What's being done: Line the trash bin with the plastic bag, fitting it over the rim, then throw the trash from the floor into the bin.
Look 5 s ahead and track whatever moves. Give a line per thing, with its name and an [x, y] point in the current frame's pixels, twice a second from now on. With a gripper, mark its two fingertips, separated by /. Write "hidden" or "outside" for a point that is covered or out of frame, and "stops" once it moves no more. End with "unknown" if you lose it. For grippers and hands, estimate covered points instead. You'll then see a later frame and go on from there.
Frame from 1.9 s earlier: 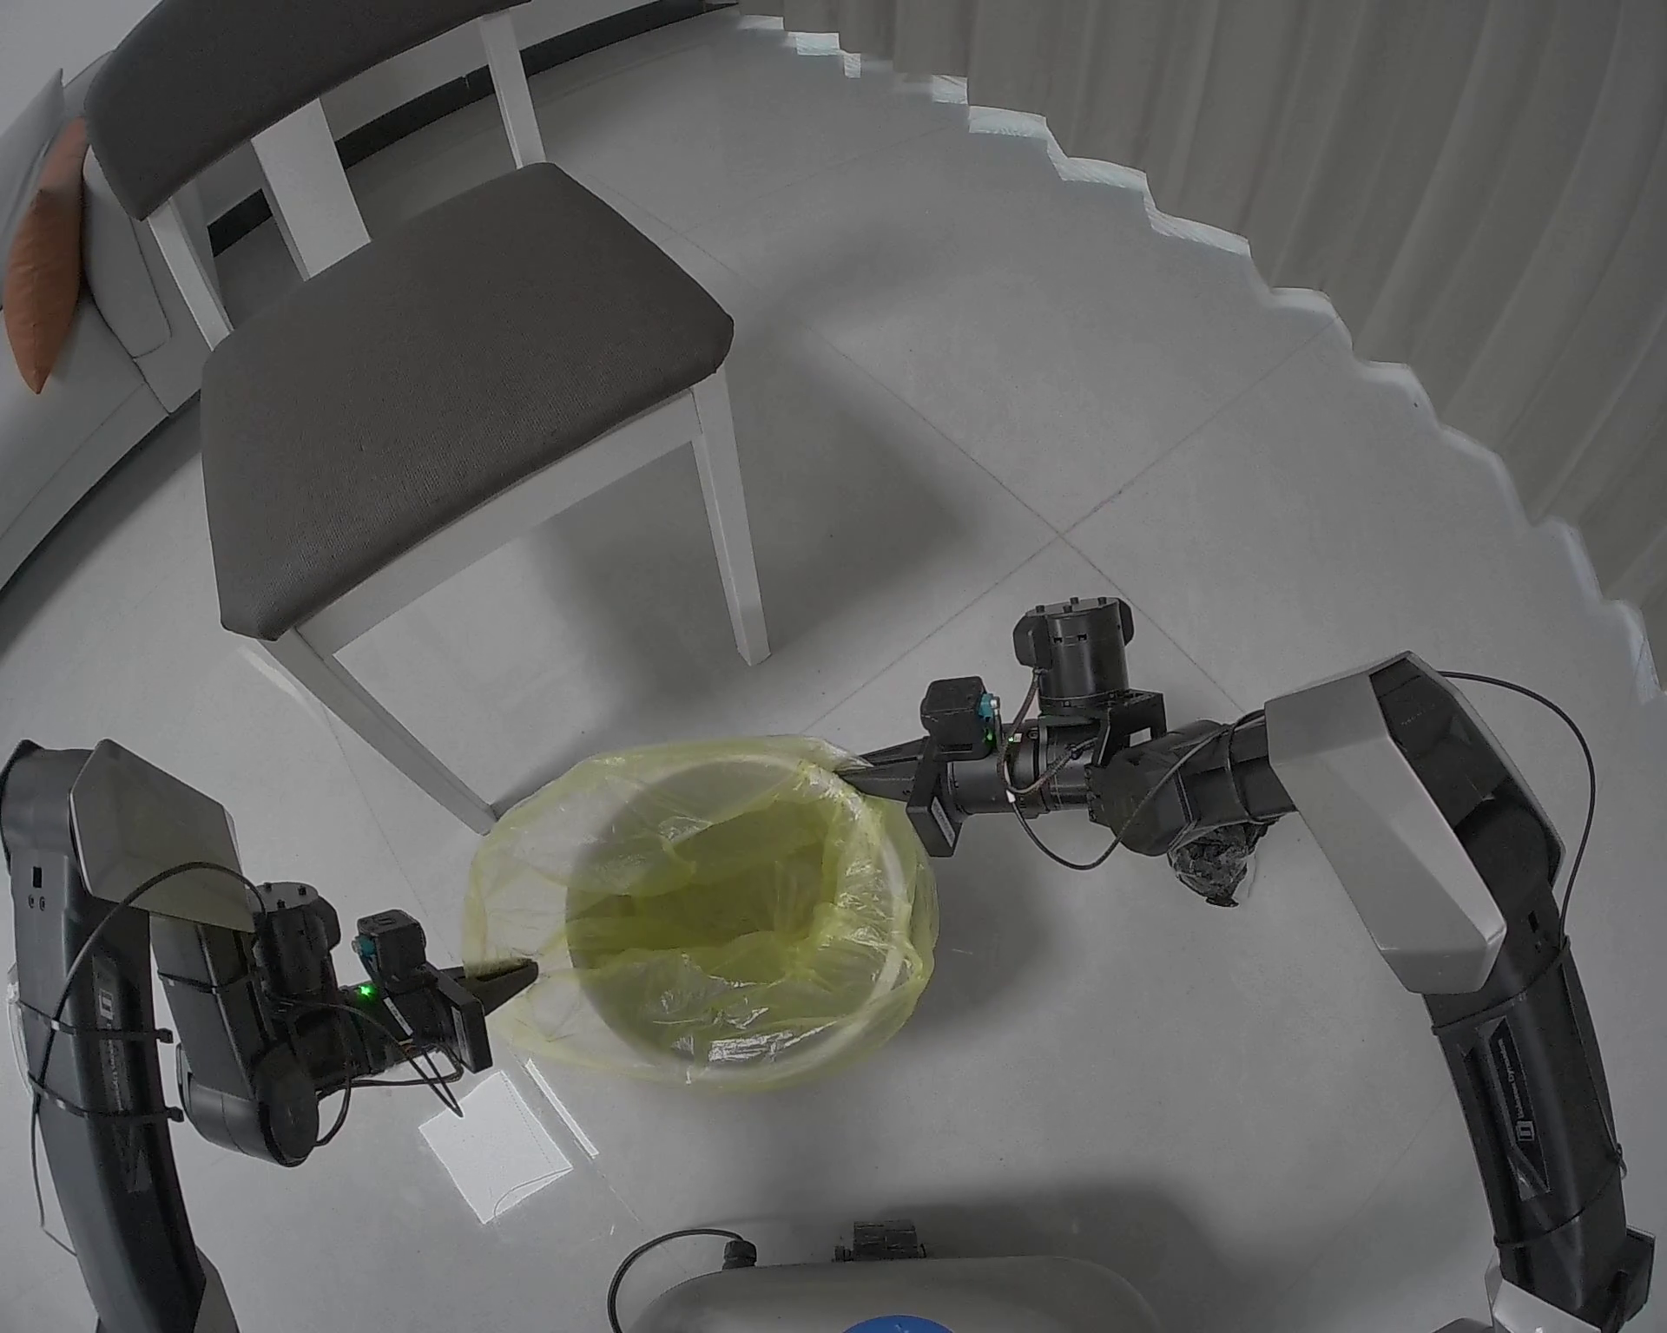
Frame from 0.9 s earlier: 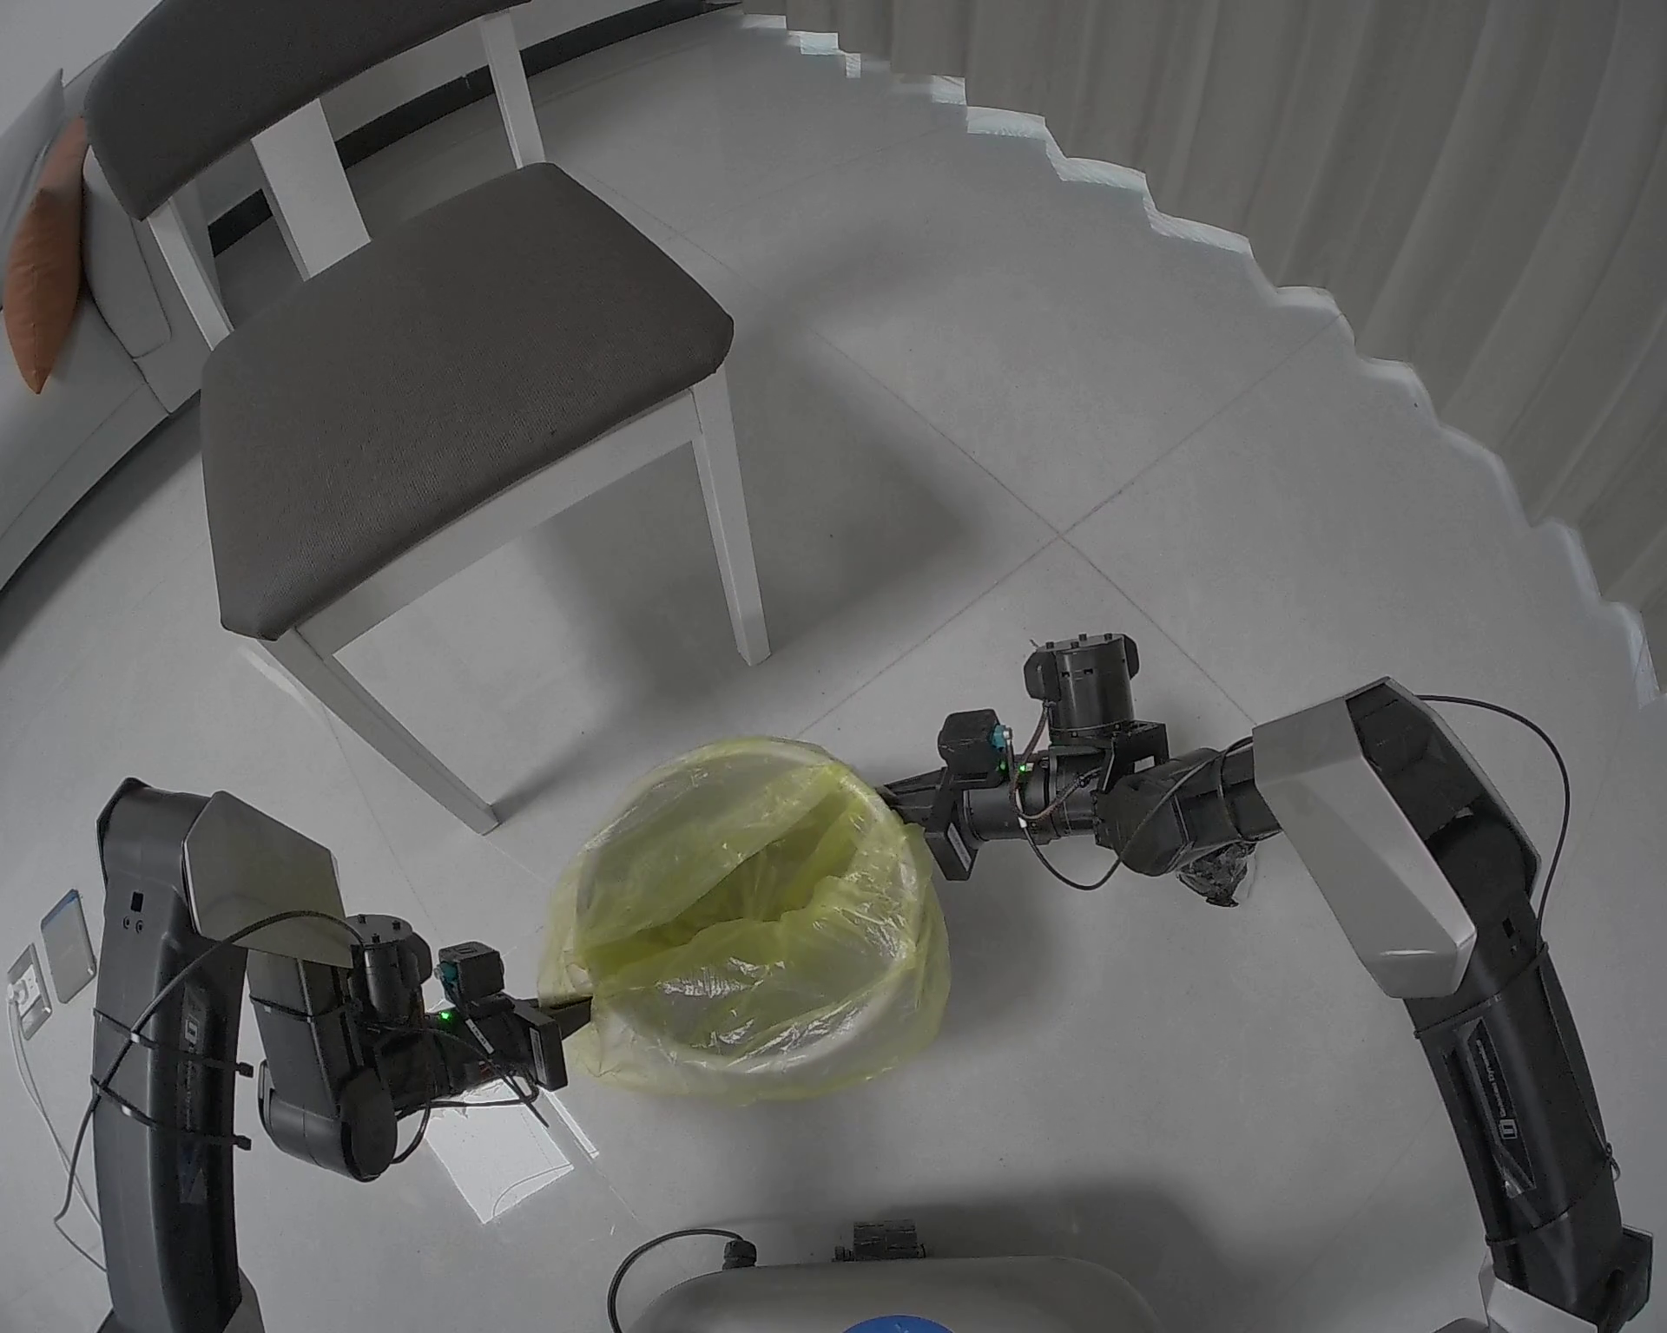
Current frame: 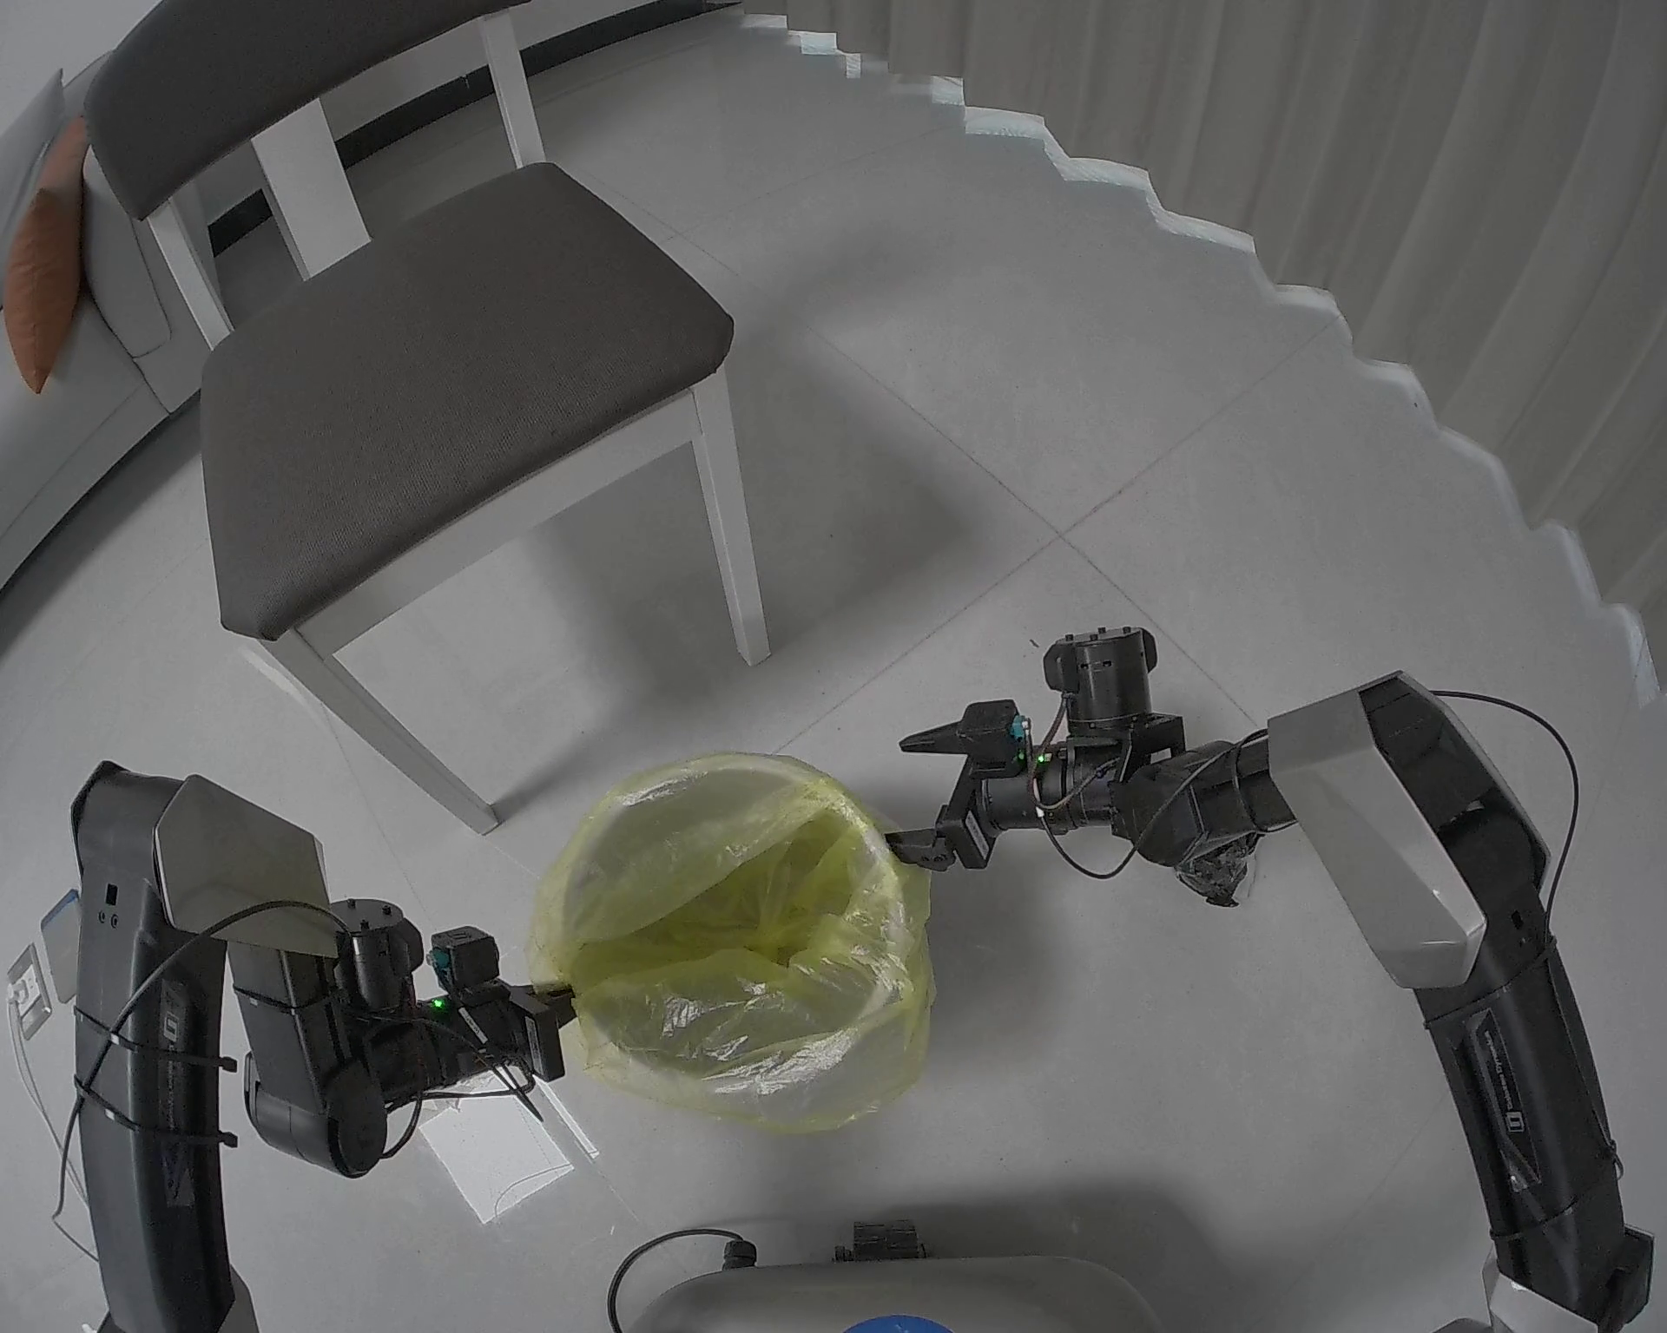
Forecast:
yellow plastic bag: [737, 937] [750, 935] [768, 927] [757, 938] [755, 936] [755, 919] [755, 902] [754, 885] [749, 868] stops
white round trash bin: [740, 922] [753, 922] [766, 919] [763, 924] [764, 921] [765, 903] [767, 886] [768, 868] [764, 849] stops
crumpled black plastic trash: [1222, 844] [1222, 844] [1222, 844] [1222, 844] [1221, 840] [1218, 824] [1216, 807] [1213, 791] [1212, 775] stops
robot's left gripper: [602, 994]/[606, 996] [585, 987]/[620, 1005] [548, 988]/[627, 1028] [529, 1006]/[610, 1050] [524, 1032]/[606, 1082] [535, 1024]/[618, 1085] [521, 1019]/[605, 1080] [508, 1006]/[593, 1069] stops
robot's right gripper: [873, 824]/[917, 737] [909, 744]/[959, 652] [857, 706]/[909, 600] [804, 763]/[851, 647] [800, 798]/[845, 680] [796, 882]/[836, 756] [798, 871]/[842, 745] [794, 869]/[840, 745] [789, 891]/[833, 780] [783, 926]/[824, 817] [797, 895]/[799, 890]

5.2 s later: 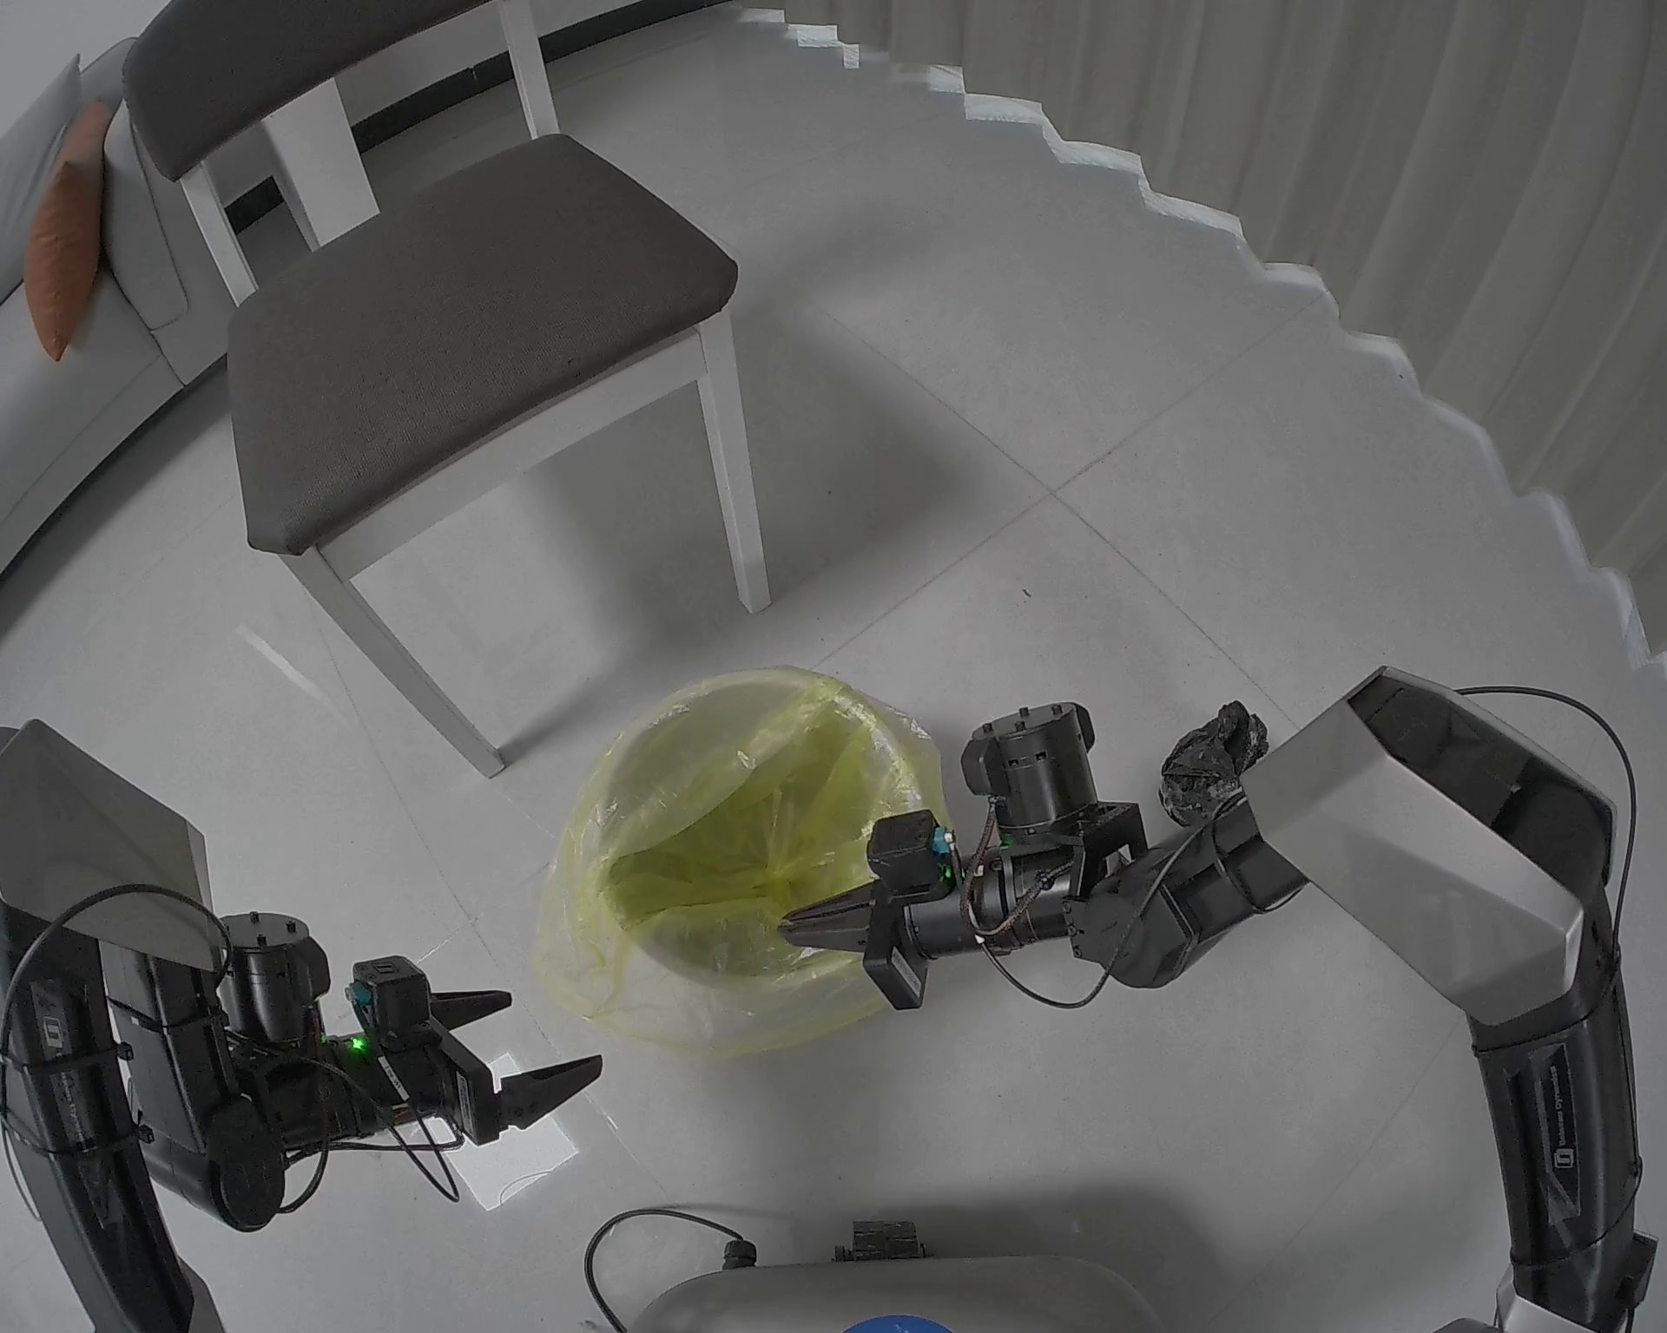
yellow plastic bag: [745, 862] [745, 862] [743, 864] [745, 853] [747, 841] [750, 841] [752, 843] [755, 878] [757, 921] stops
white round trash bin: [763, 841] [760, 836] [756, 833] [759, 827] [763, 820] [763, 820] [763, 822] [765, 859] [768, 905] stops
crumpled black plastic trash: [1211, 768] [1211, 768] [1211, 768] [1211, 768] [1211, 768] [1211, 768] [1211, 768] [1215, 798] [1221, 836] stops
robot's left gripper: [512, 1011]/[597, 1078] [511, 1012]/[597, 1078] [511, 1010]/[597, 1075] [509, 1004]/[595, 1069] [509, 982]/[596, 1051] [563, 845]/[671, 918] [591, 791]/[708, 866] [585, 774]/[707, 847] [610, 738]/[723, 843] [612, 787]/[712, 896] [629, 809]/[723, 913]
robot's right gripper: [795, 915]/[796, 909] [791, 965]/[793, 959] [791, 1005]/[792, 999] [781, 1069]/[804, 964] [790, 1092]/[815, 962] [844, 1089]/[870, 938] [969, 1035]/[1005, 860] [1020, 977]/[1071, 800] [1089, 942]/[1154, 777] [1100, 943]/[1164, 776] [1088, 955]/[1151, 784]

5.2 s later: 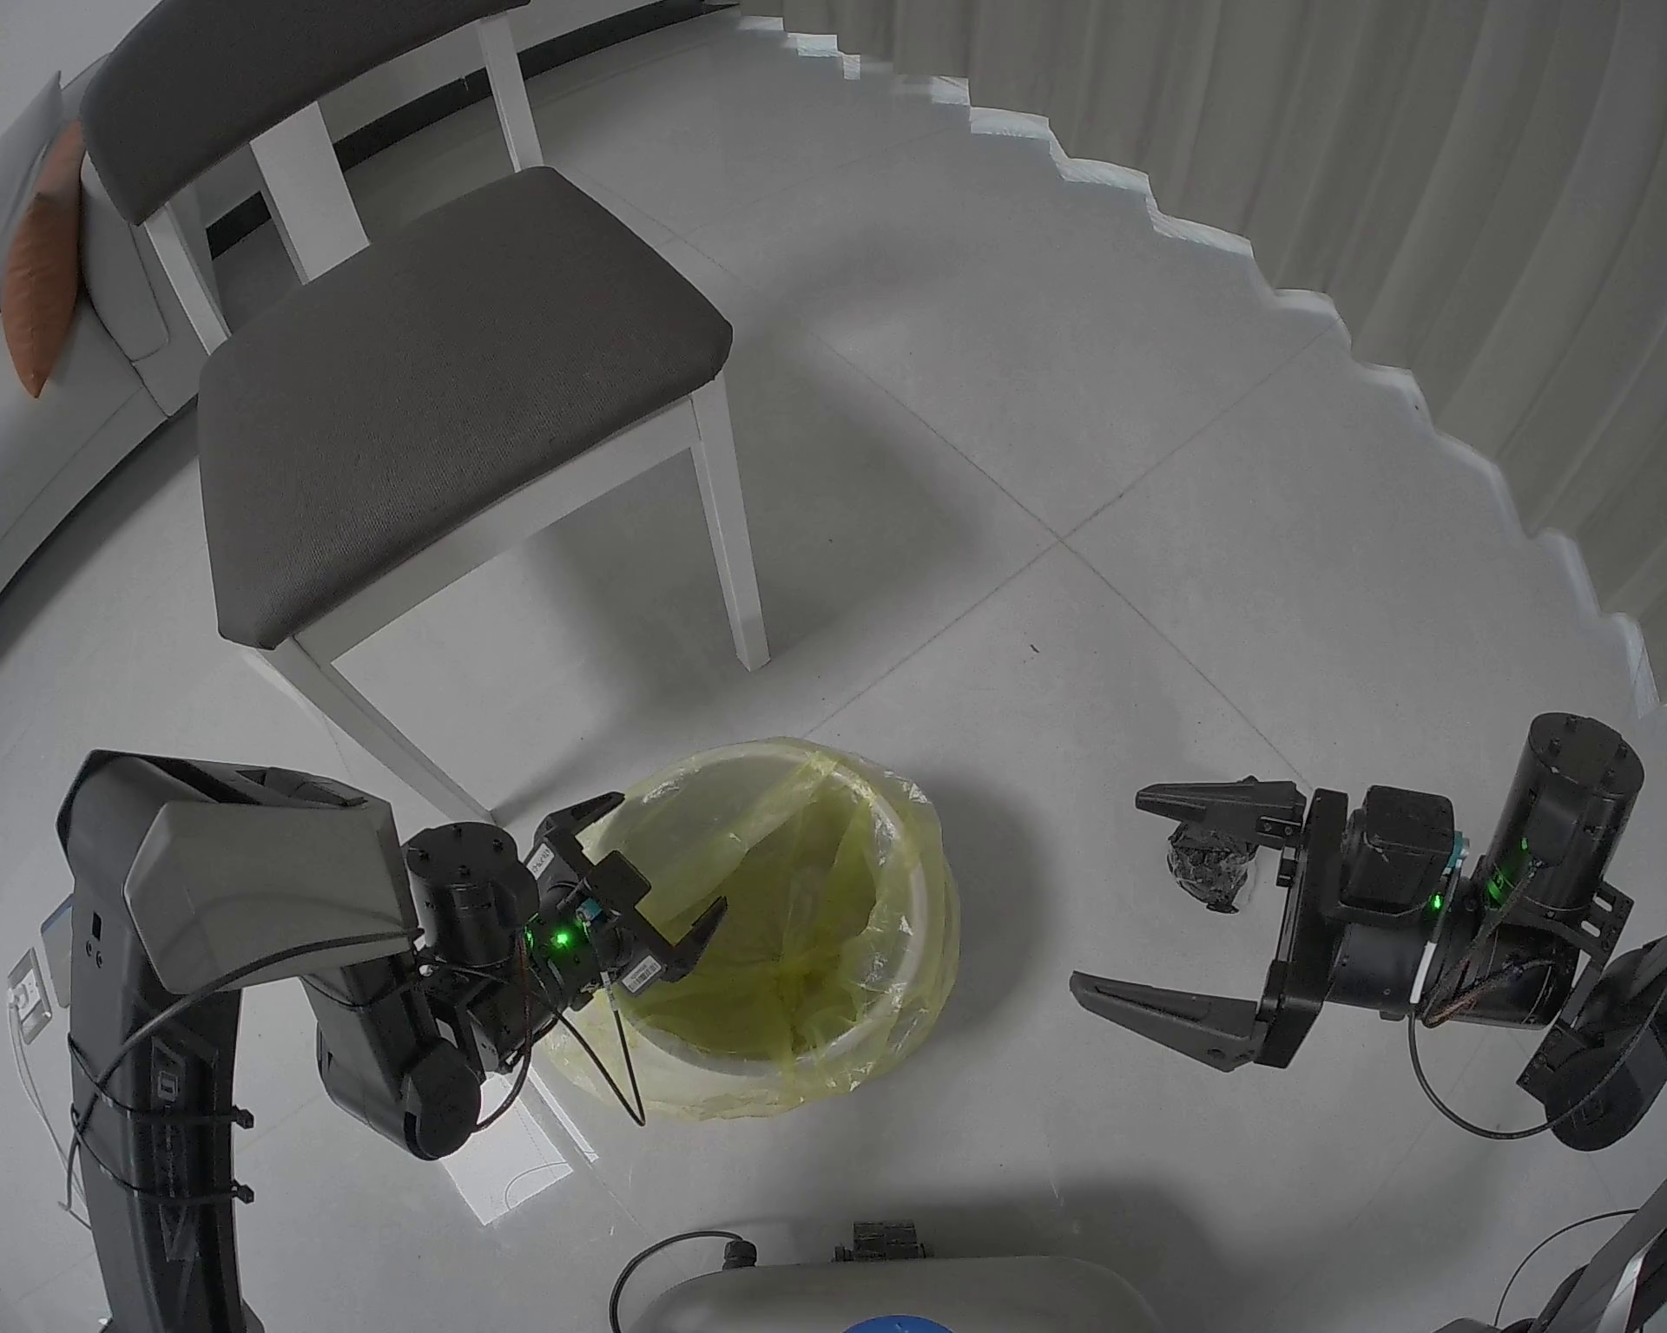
white round trash bin: [768, 914] [763, 915] [758, 916] [755, 916] [760, 922] [772, 929] [784, 938] stops
robot's left gripper: [627, 807]/[720, 910] [671, 837]/[676, 842] [627, 775]/[633, 779] [622, 779]/[628, 782] [627, 786]/[632, 789] [548, 780]/[652, 824] [517, 784]/[620, 816] [539, 833]/[638, 861] [551, 846]/[648, 861] [533, 843]/[629, 854] [489, 873]/[581, 880]
robot's right gripper: [1087, 959]/[1151, 789] [1085, 967]/[1148, 796] [1081, 976]/[1144, 806] [1081, 992]/[1144, 824] [1083, 994]/[1146, 826] [1082, 986]/[1145, 817] [1087, 985]/[1150, 816] [1092, 982]/[1156, 816] [1097, 973]/[1161, 810] [1102, 956]/[1167, 795] [1157, 888]/[1224, 757]

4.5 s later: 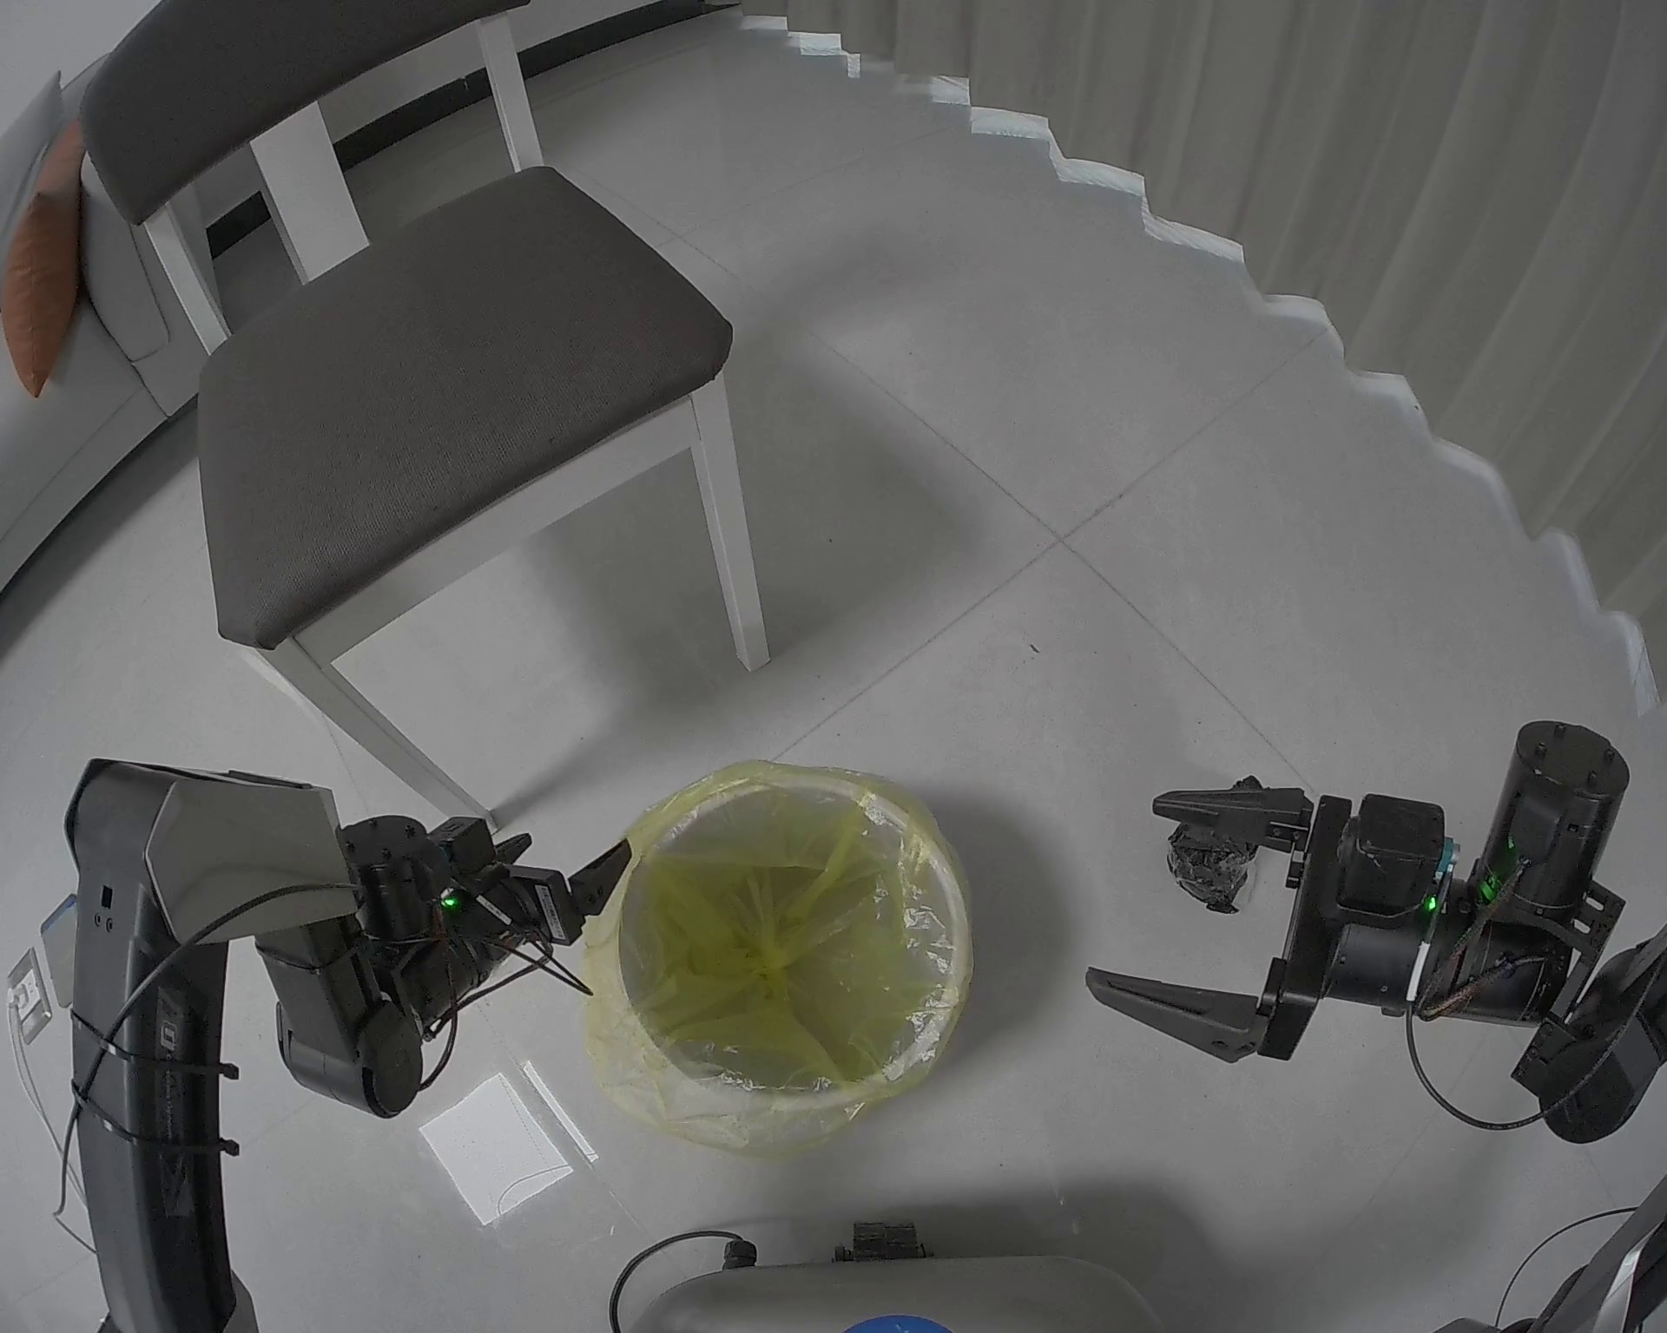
crumpled black plastic trash: [1222, 844] [1222, 844] [1222, 844] [1222, 844] [1222, 844] [1222, 844] [1222, 844] [1222, 836] [1223, 801] [1224, 766] [1171, 721]
robot's left gripper: [533, 843]/[629, 854] [489, 873]/[581, 880] [503, 911]/[597, 928] [564, 949]/[659, 975] [498, 929]/[591, 945] [477, 904]/[570, 914] [497, 857]/[595, 874] [506, 832]/[608, 854] [505, 829]/[609, 852] [517, 840]/[621, 864] [519, 849]/[624, 872]
robot's right gripper: [1102, 956]/[1167, 795] [1157, 888]/[1224, 757] [1211, 840]/[1280, 738] [1210, 855]/[1278, 754] [1213, 850]/[1281, 752] [1228, 829]/[1296, 755] [1235, 843]/[1298, 787] [1236, 814]/[1295, 763] [1218, 827]/[1275, 777] [1253, 807]/[1256, 804] [1192, 633]/[1195, 628]

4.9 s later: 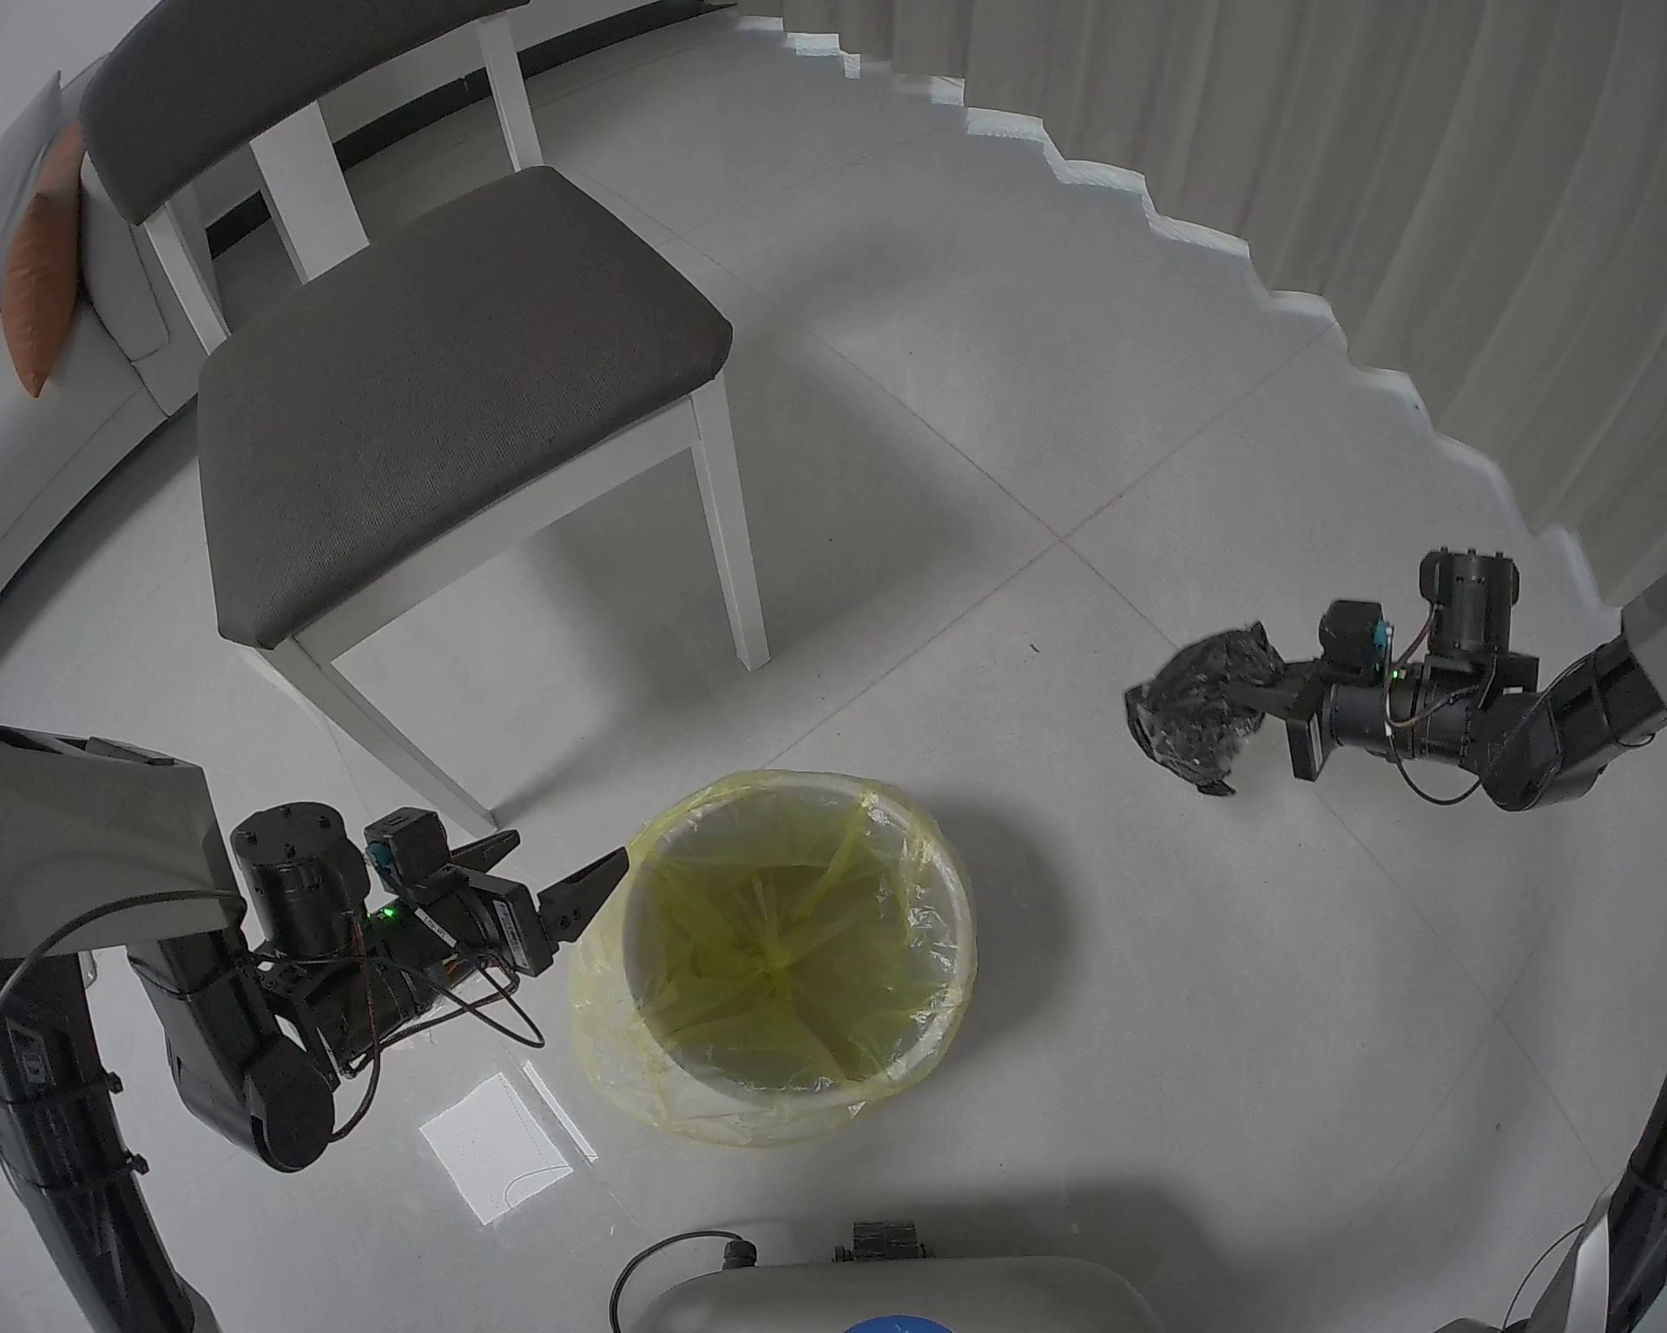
crumpled black plastic trash: [1203, 708] [1043, 775] [899, 846] [823, 935] [813, 943] [803, 951] [802, 955] [793, 996] [787, 1021] stops
robot's left gripper: [520, 846]/[625, 870] [510, 867]/[616, 887] [506, 858]/[613, 880] [508, 846]/[617, 871] [508, 848]/[618, 874] [513, 853]/[624, 881] [513, 853]/[623, 881] [512, 854]/[623, 881] [524, 868]/[634, 898] [500, 873]/[615, 921] [317, 793]/[446, 832]
robot's right gripper: [1230, 670]/[1233, 666] [1051, 618]/[1055, 609] [928, 809]/[931, 799] [844, 891]/[846, 883] [819, 904]/[822, 898] [807, 919]/[809, 914] [793, 943]/[809, 900] [788, 960]/[831, 852] [845, 809]/[910, 695] [1085, 587]/[1203, 513] [1523, 621]/[1616, 570]

